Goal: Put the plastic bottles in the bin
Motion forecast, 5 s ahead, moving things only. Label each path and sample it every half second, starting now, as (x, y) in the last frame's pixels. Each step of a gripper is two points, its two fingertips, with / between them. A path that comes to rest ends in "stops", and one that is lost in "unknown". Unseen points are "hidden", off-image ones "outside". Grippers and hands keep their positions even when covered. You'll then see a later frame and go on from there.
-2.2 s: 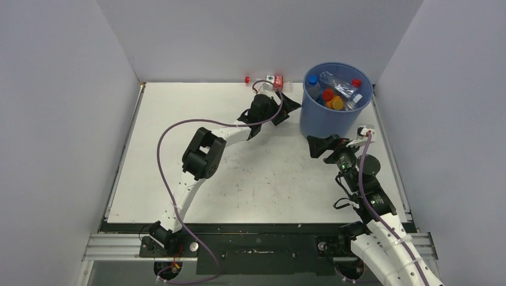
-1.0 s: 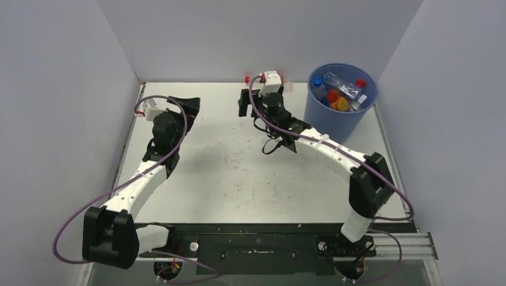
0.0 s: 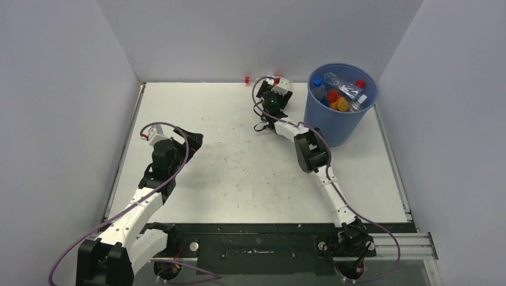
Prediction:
clear plastic bottle with red label and cap: (270, 83) (273, 82) (256, 81) (251, 82) (247, 82) (247, 84) (247, 84) (247, 84) (247, 84) (247, 84) (243, 81)
robot's left gripper: (187, 149)/(201, 135) (190, 149)/(203, 135) (194, 150)/(207, 136) (194, 151)/(207, 137) (195, 152)/(207, 138) (195, 150)/(207, 136) (190, 147)/(200, 131) (224, 110)/(229, 93) (243, 100)/(246, 83) (249, 96)/(251, 79) (246, 91)/(245, 76)
robot's right gripper: (265, 87)/(282, 94) (276, 76)/(290, 86) (256, 77)/(269, 86) (241, 83)/(251, 91) (258, 79)/(260, 87) (256, 88)/(256, 89) (245, 103)/(251, 113) (258, 121)/(276, 123) (285, 137)/(307, 137) (290, 142)/(314, 141) (292, 142)/(316, 139)

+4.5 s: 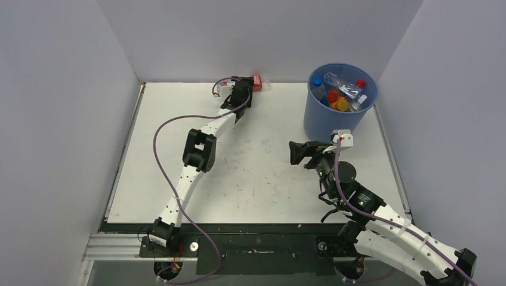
clear plastic bottle with red label and cap: (247, 84) (242, 80) (234, 78) (232, 82) (220, 87) (231, 105) (246, 143) (248, 152) (245, 149) (252, 137) (294, 102)
robot's left gripper: (249, 96)/(251, 79) (245, 90)/(244, 75) (234, 85)/(233, 77) (232, 86)/(232, 82) (220, 90)/(220, 86) (227, 95)/(230, 96) (246, 152)/(248, 158) (244, 153)/(247, 160) (241, 151)/(245, 158) (233, 141)/(247, 164) (218, 129)/(238, 148)
robot's right gripper: (290, 142)/(314, 141) (292, 142)/(316, 139) (291, 141)/(316, 138) (291, 141)/(316, 139) (283, 133)/(308, 127) (272, 121)/(293, 110) (255, 120)/(273, 105) (243, 132)/(260, 119) (245, 131)/(253, 125) (246, 128)/(252, 124) (303, 80)/(313, 79)

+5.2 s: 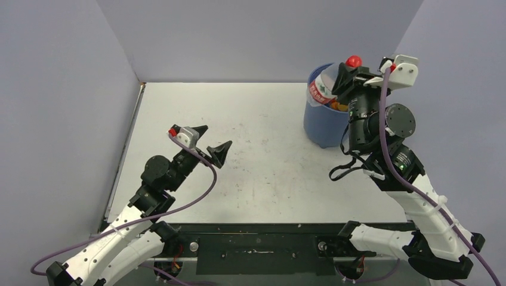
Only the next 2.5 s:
clear plastic bottle with red label and cap: (330, 83) (370, 56) (358, 60) (346, 68) (341, 78) (338, 86)
robot's right gripper: (343, 63)/(354, 66) (390, 36)/(399, 42) (374, 50)/(379, 55) (364, 65)/(370, 71) (359, 77)/(372, 89) (366, 80)/(381, 97)

